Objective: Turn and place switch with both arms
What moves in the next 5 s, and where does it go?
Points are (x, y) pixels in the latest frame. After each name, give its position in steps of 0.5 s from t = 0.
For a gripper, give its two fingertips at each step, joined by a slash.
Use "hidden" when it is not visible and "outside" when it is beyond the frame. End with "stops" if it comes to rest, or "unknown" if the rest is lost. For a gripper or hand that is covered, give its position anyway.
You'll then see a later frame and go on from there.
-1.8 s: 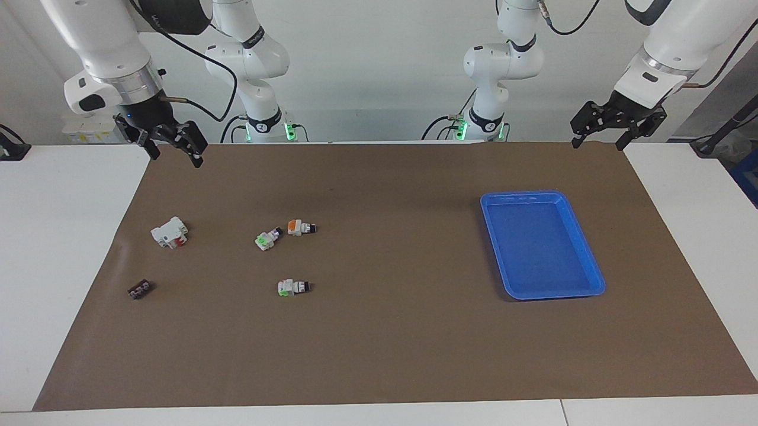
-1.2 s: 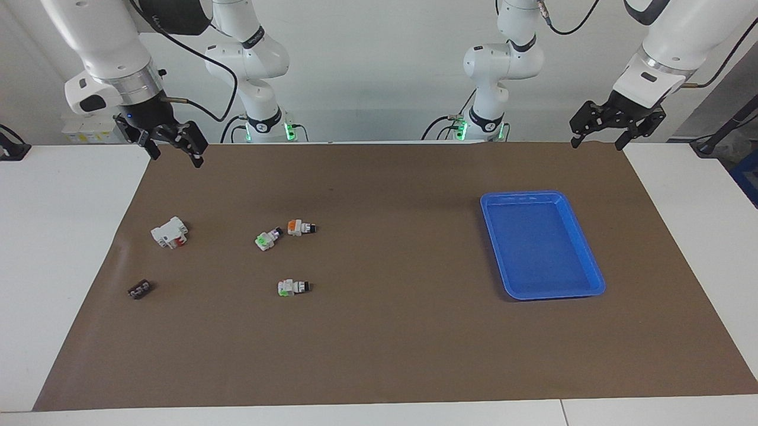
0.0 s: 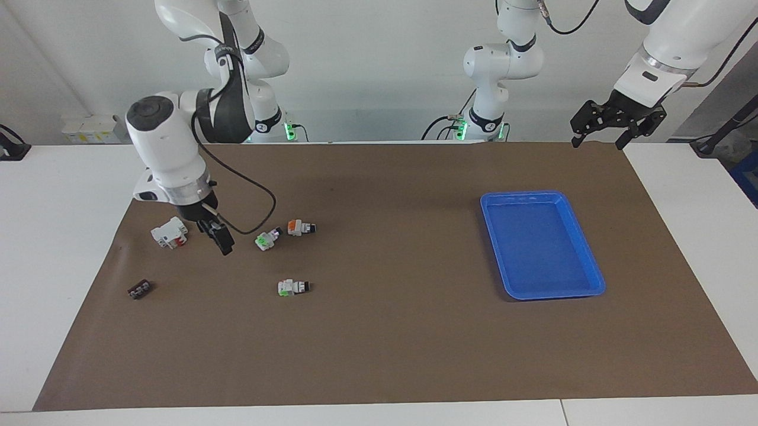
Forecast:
white and green switch with black knob: (293, 288) (293, 288) (293, 288) (293, 288) (306, 267) (328, 235) (384, 181) (413, 178) (438, 175) (446, 175) (449, 174)
robot's left gripper: (578, 144)/(619, 145) (580, 144)/(621, 145) (580, 144)/(621, 145) (580, 144)/(621, 145) (582, 144)/(623, 145) (580, 144)/(621, 146) (561, 141)/(598, 147) (526, 137)/(551, 143) (491, 137)/(507, 137) (472, 150)/(480, 145) (464, 162)/(470, 156)
robot's right gripper: (219, 247)/(236, 270) (263, 264)/(268, 292) (282, 280)/(281, 310) (286, 276)/(288, 303) (288, 285)/(289, 296) (325, 235)/(327, 246) (380, 184)/(382, 195) (423, 178)/(422, 189) (434, 178)/(434, 188) (446, 175)/(448, 184) (446, 175)/(448, 184)

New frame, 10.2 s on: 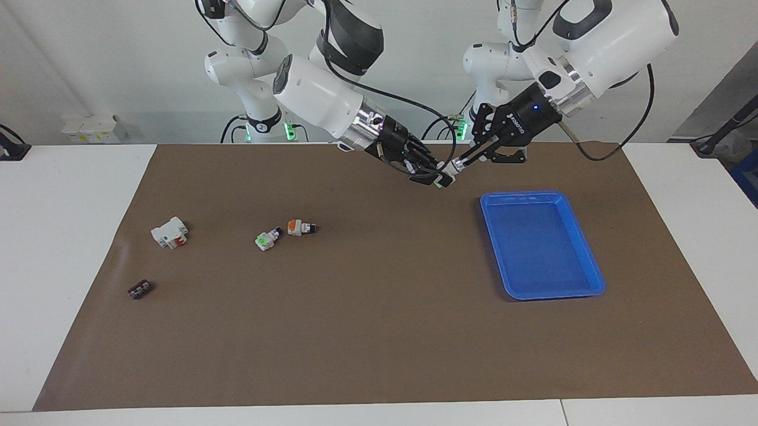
white and green switch with black knob: (450, 172) (470, 182) (499, 195) (514, 198) (515, 208) (511, 215) stops
robot's left gripper: (466, 158)/(468, 162) (480, 164)/(483, 168) (514, 181)/(517, 184) (529, 187)/(532, 189) (522, 201)/(525, 202) (514, 199)/(533, 209) (527, 184)/(562, 194) (557, 170)/(599, 175) (573, 145)/(618, 149) (585, 139)/(628, 142) (582, 139)/(624, 141)
robot's right gripper: (446, 173)/(449, 182) (403, 157)/(413, 179) (335, 177)/(357, 187) (238, 181)/(272, 189) (180, 167)/(220, 173) (179, 157)/(219, 162) (168, 158)/(209, 163) stops

